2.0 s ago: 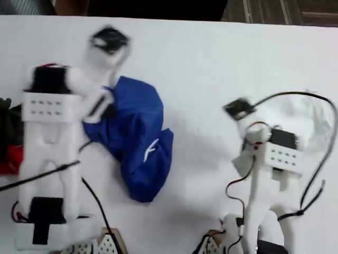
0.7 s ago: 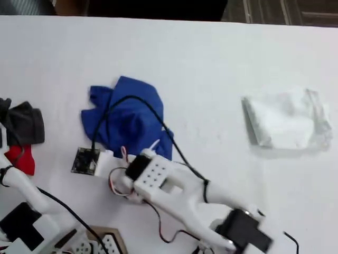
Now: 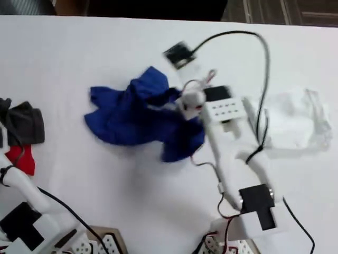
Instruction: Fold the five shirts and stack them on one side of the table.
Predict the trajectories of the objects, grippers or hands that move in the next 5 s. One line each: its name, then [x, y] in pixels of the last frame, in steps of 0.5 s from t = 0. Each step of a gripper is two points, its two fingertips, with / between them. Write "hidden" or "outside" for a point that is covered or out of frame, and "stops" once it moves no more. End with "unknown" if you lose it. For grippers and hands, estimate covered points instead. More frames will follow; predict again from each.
blue printed T-shirt: [149, 115] [163, 110] [172, 107] stops
left gripper: outside outside [100, 122]/[113, 136] [97, 117]/[112, 128] [76, 119]/[95, 126] [74, 119]/[93, 126] [75, 122]/[95, 129] stops
right gripper: [187, 110]/[191, 107] [214, 109]/[219, 107] [222, 117]/[234, 112] [201, 148]/[216, 139] [190, 160]/[204, 149] [194, 164]/[208, 154] [192, 161]/[205, 151] [191, 157]/[205, 147] [189, 154]/[203, 144] [189, 147]/[202, 139] [189, 141]/[201, 134]

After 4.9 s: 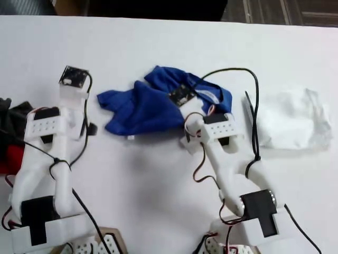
blue printed T-shirt: [171, 106] [171, 106] [171, 105] [170, 104] [176, 106] [179, 110] [177, 109] [176, 116] [176, 125] stops
left gripper: [76, 122]/[95, 130] [76, 122]/[95, 130] [76, 122]/[95, 130] [97, 123]/[113, 136] [117, 129]/[125, 137] [124, 130]/[127, 133] [115, 124]/[119, 127] [111, 130]/[118, 142] [112, 140]/[121, 160] [120, 150]/[126, 169] [120, 154]/[126, 173]
right gripper: [189, 141]/[201, 134] [189, 140]/[200, 133] [191, 137]/[197, 132] [226, 114]/[231, 112] [256, 109]/[261, 108] [261, 118]/[266, 117] [258, 122]/[263, 121] [256, 130]/[261, 129] [255, 139]/[260, 138] stops

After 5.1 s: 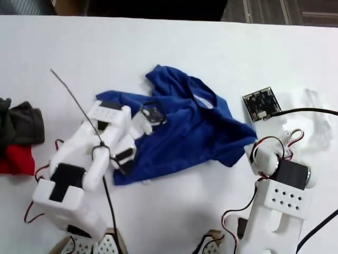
blue printed T-shirt: [174, 126] [174, 126] [174, 126] [174, 125] [174, 125] [174, 126] [174, 126] [174, 126] [173, 124] [172, 122] [173, 118]
left gripper: [119, 155]/[125, 174] [121, 159]/[126, 181] [123, 161]/[127, 183] [121, 162]/[125, 173] [120, 160]/[123, 175] [123, 175]/[124, 199] [124, 178]/[127, 199] [125, 176]/[127, 190] [123, 166]/[125, 177] [121, 157]/[123, 164] [118, 144]/[121, 148]
right gripper: [255, 139]/[260, 138] [255, 139]/[260, 138] [255, 139]/[260, 138] [255, 139]/[260, 138] [255, 138]/[260, 137] [255, 138]/[260, 137] [255, 138]/[260, 137] [255, 137]/[260, 136] [252, 133]/[257, 132] [249, 130]/[254, 128] [248, 123]/[253, 121]

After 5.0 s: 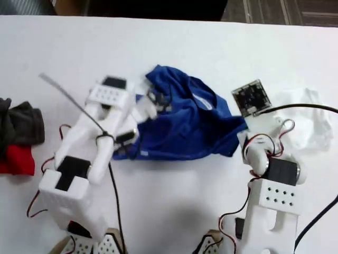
blue printed T-shirt: [172, 120] [185, 98] [190, 105] [189, 148] [191, 169] [190, 166] [182, 135] [185, 156] [185, 169] [185, 181] [174, 151]
left gripper: [119, 148]/[121, 151] [109, 99]/[113, 103] [39, 103]/[46, 107] [30, 111]/[39, 117] [27, 115]/[36, 122] [24, 112]/[34, 120] [30, 80]/[35, 86] [8, 101]/[18, 110] [4, 112]/[14, 119] [0, 123]/[10, 128] [10, 93]/[18, 99]
right gripper: [246, 126]/[251, 124] [269, 75]/[276, 72] [307, 80]/[316, 75] [328, 103]/[331, 98] outside outside [321, 75]/[331, 68] [333, 130]/[337, 125] outside outside [332, 103]/[337, 97]

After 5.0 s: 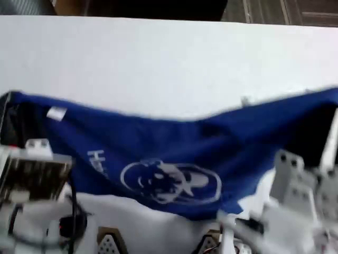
blue printed T-shirt: [174, 151] [172, 121] [167, 128] [162, 135] [162, 137] [162, 138] [162, 140] [162, 143] [162, 147] stops
left gripper: [10, 93]/[18, 99] [46, 50]/[53, 55] [67, 57]/[73, 61] [87, 65]/[92, 68] [92, 94]/[96, 97] [94, 118]/[98, 121] [94, 137]/[98, 141] [94, 144]/[98, 148] stops
right gripper: [332, 103]/[337, 97] [295, 56]/[303, 50] [273, 51]/[288, 44] [252, 47]/[273, 38] [216, 64]/[232, 58] [191, 77]/[202, 73] [184, 82]/[191, 80] [185, 88]/[190, 86] [193, 94]/[198, 93] [193, 101]/[201, 98] [194, 107]/[204, 103]

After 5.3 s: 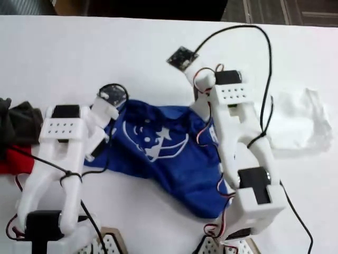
blue printed T-shirt: [162, 150] [162, 150] [162, 148] [163, 138] [166, 130] [170, 141] [138, 178] [113, 184] [116, 187] stops
left gripper: [94, 144]/[98, 148] [94, 144]/[98, 148] [94, 144]/[98, 148] [81, 109]/[85, 113] [63, 85]/[68, 90] [28, 105]/[36, 111] [19, 121]/[29, 128] [20, 115]/[29, 121] [28, 105]/[36, 110] stops
right gripper: [194, 111]/[205, 106] [195, 115]/[201, 112] [198, 98]/[203, 95] [212, 70]/[219, 66] [233, 50]/[241, 45] [285, 71]/[291, 66] [326, 114]/[329, 111] [248, 111]/[257, 108] [164, 150]/[170, 144] [138, 181]/[144, 171] [136, 192]/[142, 179]

